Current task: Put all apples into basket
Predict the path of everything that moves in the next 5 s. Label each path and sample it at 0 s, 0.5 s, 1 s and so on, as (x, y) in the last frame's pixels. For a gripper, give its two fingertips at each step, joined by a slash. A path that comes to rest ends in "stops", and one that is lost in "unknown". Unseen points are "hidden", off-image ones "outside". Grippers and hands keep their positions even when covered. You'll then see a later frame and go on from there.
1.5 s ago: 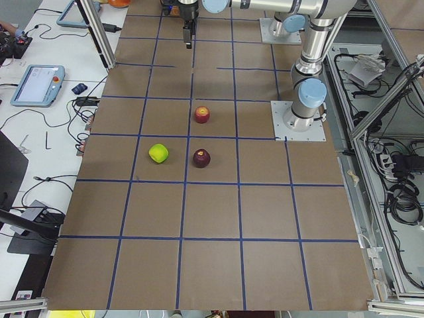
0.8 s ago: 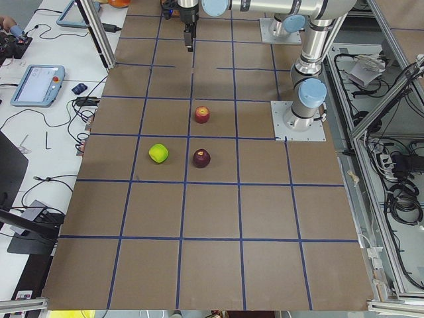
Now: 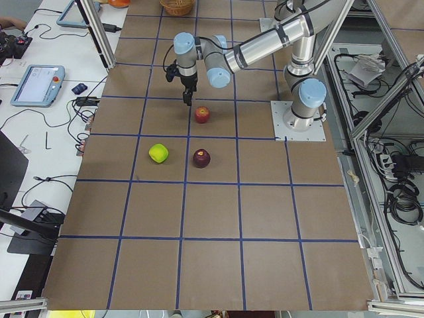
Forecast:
red-yellow apple: (202, 115) (202, 115) (202, 115) (202, 108) (201, 84) (201, 60) (203, 58) hidden hidden hidden (203, 59)
robot's left gripper: (190, 105)/(194, 92) (192, 120)/(196, 106) (198, 123)/(200, 110) (199, 121)/(201, 110) (189, 85)/(190, 74) (196, 63)/(197, 53) (200, 65)/(201, 54) (194, 65)/(195, 54) (179, 96)/(184, 86) (181, 139)/(189, 125) (189, 165)/(194, 148)
robot's right gripper: outside outside outside outside outside outside outside outside (202, 24)/(202, 15) (201, 51)/(201, 42) (201, 59)/(200, 49)

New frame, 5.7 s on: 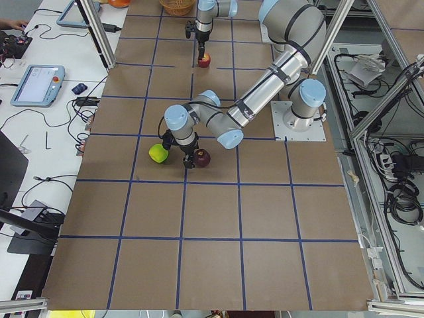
red-yellow apple: (204, 60) (203, 61) (202, 61) (201, 62) hidden hidden hidden hidden hidden hidden (178, 1)
dark red apple: (201, 158) (202, 157) (202, 156) (202, 155) (197, 118) (192, 80) (199, 63) (208, 51) (209, 51) (208, 52) hidden
robot's left gripper: (193, 167)/(197, 150) (198, 166)/(201, 149) (203, 166)/(205, 149) (203, 163)/(206, 147) (193, 138)/(198, 126) (188, 89)/(194, 79) (204, 56)/(206, 46) (211, 55)/(213, 46) (206, 55)/(208, 44) (198, 62)/(200, 49) (179, 96)/(185, 84)
robot's right gripper: (200, 61)/(200, 51) (202, 63)/(202, 54) (203, 67)/(203, 57) (203, 67)/(202, 59) (198, 56)/(198, 48) (190, 23)/(191, 15) (187, 1)/outside outside outside outside outside

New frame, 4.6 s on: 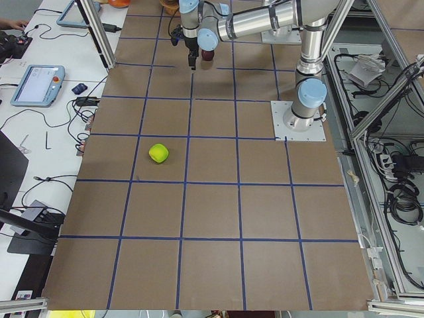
dark red apple: (207, 52) hidden hidden (207, 52) (207, 52) (207, 52) (206, 51) (204, 48) (197, 33) (185, 7) hidden
green apple: (158, 153) (158, 153) (158, 153) (158, 153) (160, 153) (161, 153) (166, 141) (174, 119) (182, 97) (191, 73) (198, 52)
robot's left gripper: (194, 70)/(197, 58) (172, 105)/(180, 92) (152, 132)/(166, 121) (147, 149)/(162, 138) (149, 157)/(164, 145) (153, 159)/(165, 148) (159, 147)/(169, 136) (171, 121)/(178, 109) (180, 106)/(185, 95) (189, 78)/(192, 68) (197, 58)/(199, 49)
robot's right gripper: outside outside outside (190, 25)/(189, 18) (200, 46)/(199, 37) (204, 54)/(204, 45) (207, 57)/(206, 48) (208, 60)/(207, 52) (196, 42)/(196, 35) (182, 7)/(180, 2) outside

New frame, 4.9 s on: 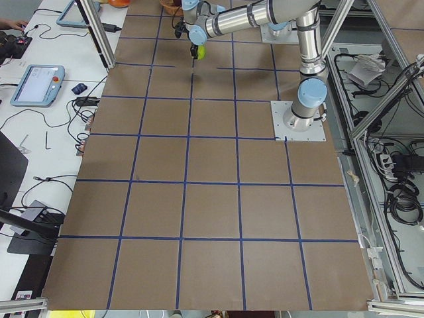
green apple: (198, 52) (200, 53) (201, 55) (201, 55) (201, 55) (201, 55) (201, 55) (196, 44) (189, 29) hidden hidden
robot's left gripper: (196, 60)/(198, 51) (201, 60)/(204, 52) (198, 58)/(200, 48) (185, 55)/(188, 43) (185, 60)/(188, 47) (187, 55)/(191, 42) (188, 53)/(191, 40) (191, 49)/(194, 36) (194, 52)/(197, 39) stops
robot's right gripper: outside outside outside (185, 1)/outside (190, 28)/(193, 19) (197, 52)/(200, 43) (201, 57)/(204, 48) (202, 59)/(204, 51) (192, 44)/(194, 38) (185, 6)/(184, 0) outside

